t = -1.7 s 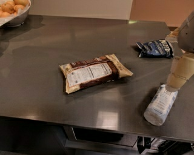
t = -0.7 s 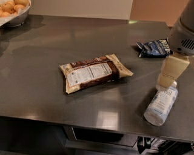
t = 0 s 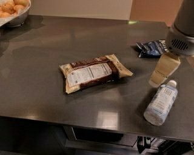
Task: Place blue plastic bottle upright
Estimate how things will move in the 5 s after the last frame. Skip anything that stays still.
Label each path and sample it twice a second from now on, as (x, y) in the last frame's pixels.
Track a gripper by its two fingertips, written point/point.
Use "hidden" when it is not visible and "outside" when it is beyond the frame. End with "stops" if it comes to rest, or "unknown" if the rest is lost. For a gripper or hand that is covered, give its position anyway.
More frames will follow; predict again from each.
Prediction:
robot gripper: (153, 85)/(187, 53) (150, 86)/(191, 61) (147, 83)/(193, 67) (147, 82)/(193, 68) (146, 80)/(193, 70) (145, 78)/(193, 73) (145, 76)/(193, 76) (144, 82)/(193, 91) (149, 90)/(186, 101) (155, 96)/(179, 105) (153, 93)/(176, 100)

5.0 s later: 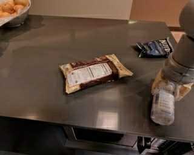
clear plastic bottle with blue label: (164, 101) (162, 92) (160, 82) (157, 74) (153, 71) (153, 70) (152, 70) (152, 67) (150, 65) (147, 66) (147, 70)
robot gripper: (153, 93)/(176, 100) (150, 86)/(173, 88) (148, 78)/(168, 77) (146, 72)/(161, 68) (143, 69)/(154, 61) (142, 70)/(152, 61) (142, 72)/(151, 61) (143, 69)/(151, 59) (143, 68)/(150, 58) (143, 70)/(150, 59) (143, 76)/(150, 65)

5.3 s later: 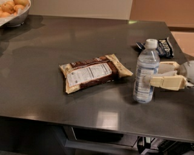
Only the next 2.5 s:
clear plastic bottle with blue label: (146, 73) (145, 78) (142, 79) (140, 79) (138, 80) (138, 80)
robot gripper: (143, 80)/(149, 68) (142, 85)/(149, 72) (139, 87)/(146, 74) (137, 88)/(143, 75) (135, 88)/(142, 75) (134, 88)/(142, 75)

